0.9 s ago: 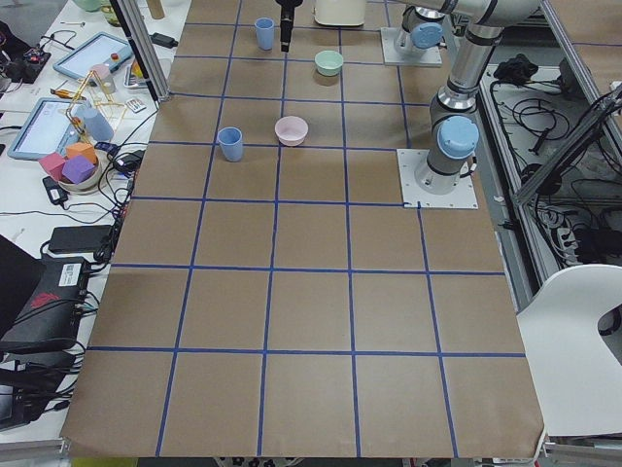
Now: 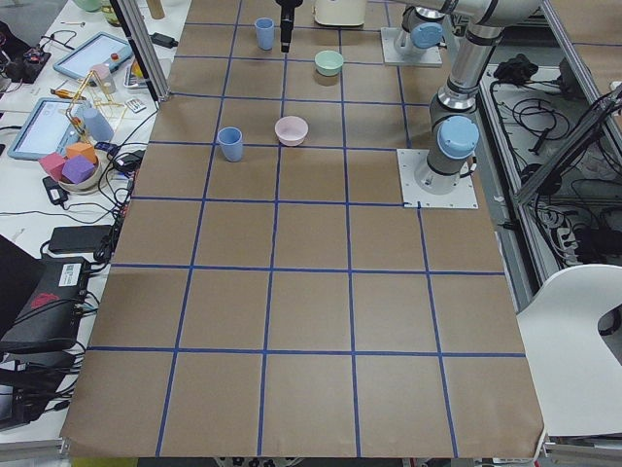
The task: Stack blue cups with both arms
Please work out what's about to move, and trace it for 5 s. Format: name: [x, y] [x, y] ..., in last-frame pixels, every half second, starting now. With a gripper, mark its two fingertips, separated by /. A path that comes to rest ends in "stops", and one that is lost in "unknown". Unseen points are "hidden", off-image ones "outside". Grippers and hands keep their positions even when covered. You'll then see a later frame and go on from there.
blue cup: [230, 144] [230, 144] [230, 144] [230, 144] [227, 143] [242, 122] [266, 93] [284, 79] [294, 83] [305, 88] [310, 90]
blue cup: [264, 33] [264, 33] [264, 33] [264, 33] [264, 33] [264, 33] [264, 33] [265, 29] [266, 20] [267, 11] [279, 12]
left gripper: [285, 52]/[286, 47] [255, 87]/[257, 81] [225, 122]/[227, 115] [225, 137]/[227, 130] [224, 135]/[226, 132] [241, 114]/[242, 111] [265, 85]/[266, 82] [280, 70]/[280, 67] [283, 73]/[284, 69] [286, 76]/[287, 70] [287, 69]/[288, 63]
right gripper: outside outside outside outside [254, 15]/[254, 10] [255, 19]/[256, 15] [258, 26]/[259, 21] [259, 30]/[260, 25] outside outside outside

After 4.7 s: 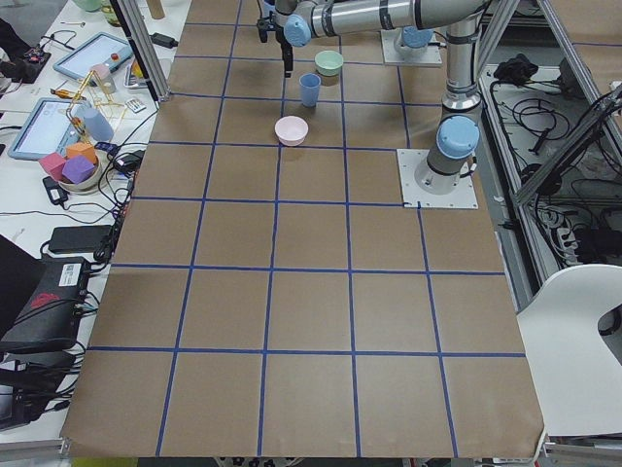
blue cup: [267, 7] [287, 15] [303, 29] [309, 54] [311, 61] [311, 66] [311, 71] [310, 75] stops
left gripper: [288, 77]/[289, 71] [287, 63]/[288, 57] [286, 54]/[287, 48] [287, 57]/[288, 51] stops
right gripper: outside outside [301, 21]/[301, 18] [307, 45]/[307, 42] [309, 52]/[309, 49] [310, 55]/[310, 53] outside outside outside outside outside

